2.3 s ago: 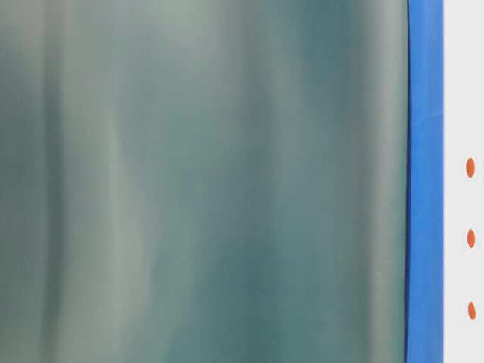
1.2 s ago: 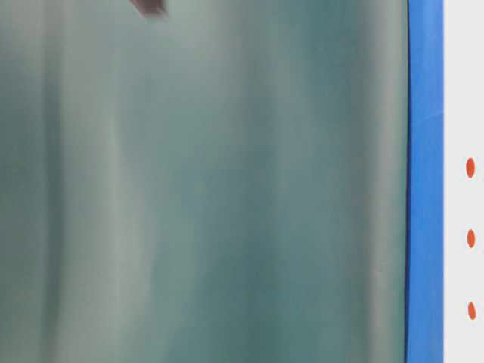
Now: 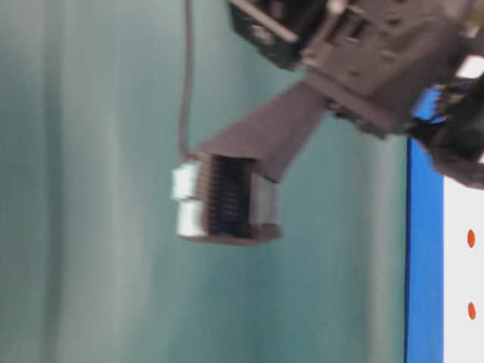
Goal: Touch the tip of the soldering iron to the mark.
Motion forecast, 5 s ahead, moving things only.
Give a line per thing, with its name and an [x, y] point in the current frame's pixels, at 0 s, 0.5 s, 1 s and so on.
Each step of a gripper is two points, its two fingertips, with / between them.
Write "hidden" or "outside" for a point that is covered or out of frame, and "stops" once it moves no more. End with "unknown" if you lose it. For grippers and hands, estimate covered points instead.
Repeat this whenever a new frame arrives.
red soldering iron: hidden hidden hidden hidden [447, 159] [376, 179] [333, 173] [306, 172] [330, 143] [344, 136] [365, 159]
black robot gripper: outside outside outside outside [463, 136]/[458, 147] [410, 134]/[398, 146] [356, 143]/[348, 151] [323, 150]/[318, 156] [343, 119]/[338, 126] [355, 111]/[349, 117] [376, 135]/[370, 141]

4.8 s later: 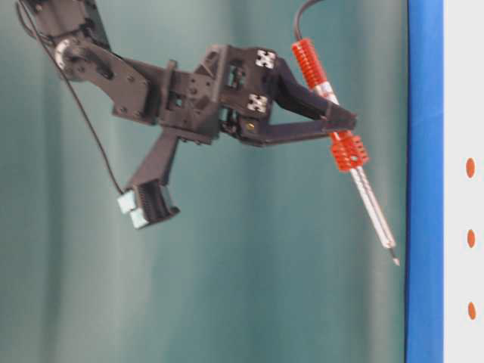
red soldering iron: [345, 144] [392, 181] [420, 193] [425, 191] [424, 191] [402, 191] [313, 176] [276, 161] [274, 147] [273, 108] [275, 102]
black robot gripper: [356, 119]/[351, 125] [403, 157]/[398, 162] [432, 169]/[427, 174] [440, 166]/[434, 172] [439, 166]/[434, 172] [416, 168]/[411, 174] [325, 153]/[320, 159] [288, 137]/[283, 144] [286, 122]/[281, 129] [286, 83]/[281, 89] [288, 77]/[283, 84]

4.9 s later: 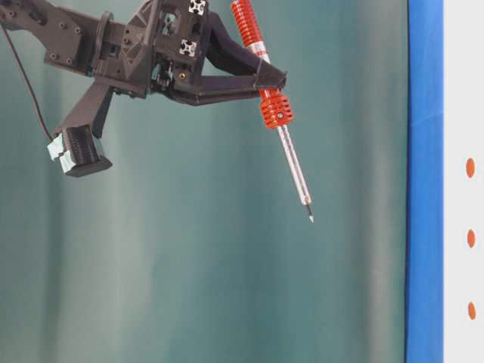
red soldering iron: [273, 102] [308, 106] [356, 112] [403, 119] [422, 121] [422, 121] [418, 118] [384, 117] [268, 123] [265, 114] [268, 84]
black robot gripper: [286, 77]/[281, 84] [321, 80]/[315, 87] [369, 86]/[364, 93] [418, 92]/[412, 99] [437, 94]/[431, 101] [437, 94]/[431, 101] [431, 91]/[425, 98] [396, 91]/[390, 98] [279, 99]/[274, 106] [276, 89]/[271, 96] [279, 59]/[274, 66]

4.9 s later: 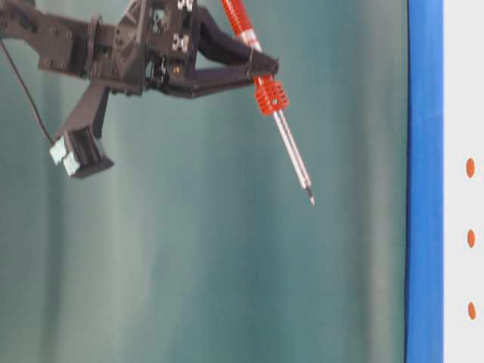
red soldering iron: [268, 89] [270, 66] [273, 43] [364, 41] [417, 49] [419, 49] [421, 49] [421, 48] [421, 48] [368, 53] [288, 50]
black robot gripper: [278, 64]/[273, 71] [281, 41]/[276, 48] [284, 18]/[278, 26] [375, 14]/[369, 23] [431, 22]/[425, 29] [434, 21]/[428, 29] [435, 20]/[429, 28] [436, 20]/[430, 28] [436, 20]/[430, 28] [382, 26]/[375, 34] [300, 24]/[294, 32]

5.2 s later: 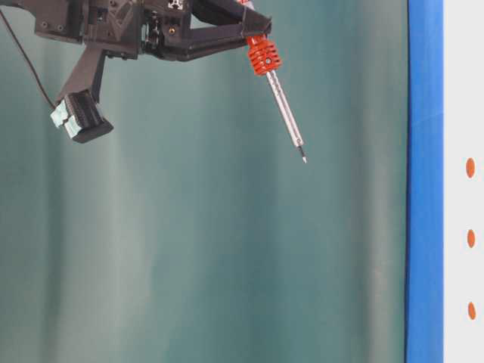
red soldering iron: [260, 48] [261, 48] [268, 27] [305, 4] [351, 0] [374, 49] [385, 143] [393, 239] [465, 261] hidden hidden
black robot gripper: [271, 22]/[265, 30] [272, 21]/[266, 29] outside outside outside outside [424, 84]/[408, 100] [433, 196]/[420, 208] [482, 212]/[482, 222] outside outside

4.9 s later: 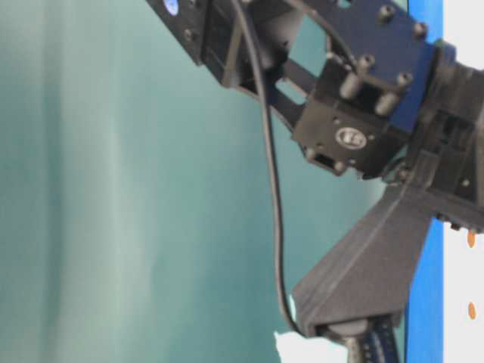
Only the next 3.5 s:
black robot gripper: outside outside outside outside [306, 107]/[281, 129] [281, 81]/[261, 106] outside outside

